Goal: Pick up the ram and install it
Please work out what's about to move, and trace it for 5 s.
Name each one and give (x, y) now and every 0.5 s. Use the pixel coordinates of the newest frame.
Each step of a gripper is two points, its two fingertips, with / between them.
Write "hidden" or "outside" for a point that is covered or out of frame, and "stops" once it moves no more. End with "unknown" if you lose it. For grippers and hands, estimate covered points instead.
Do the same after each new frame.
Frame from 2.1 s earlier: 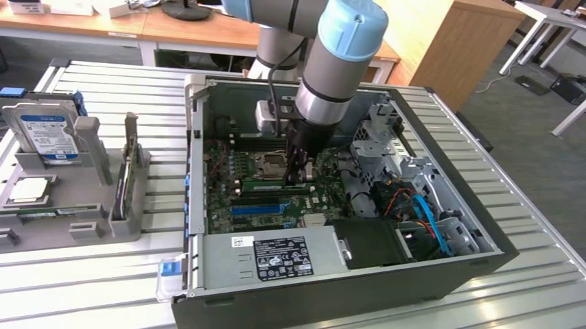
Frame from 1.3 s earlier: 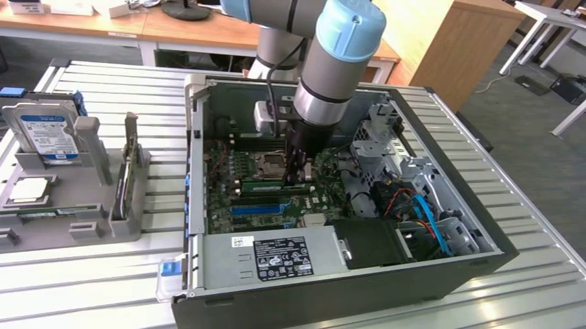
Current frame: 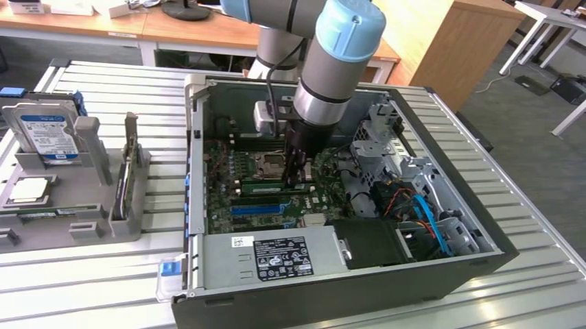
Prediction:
black robot gripper: (288, 188)/(288, 183) (288, 188)/(288, 183) (291, 183)/(291, 178) (293, 176)/(293, 171) (295, 169)/(294, 163) (295, 165)/(295, 160) (296, 163)/(295, 157) stops

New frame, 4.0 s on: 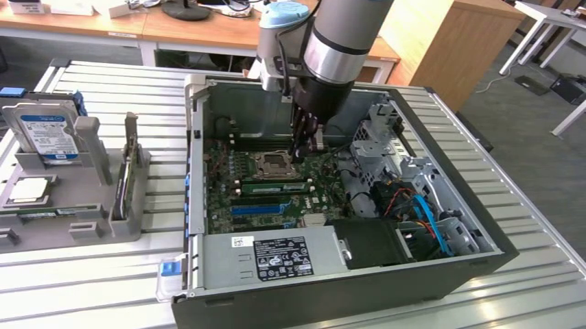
black robot gripper: (297, 162)/(296, 155) (297, 161)/(296, 155) (298, 161)/(297, 154) (301, 160)/(300, 154) (304, 160)/(303, 154) (311, 161)/(310, 154) (316, 161)/(315, 154) stops

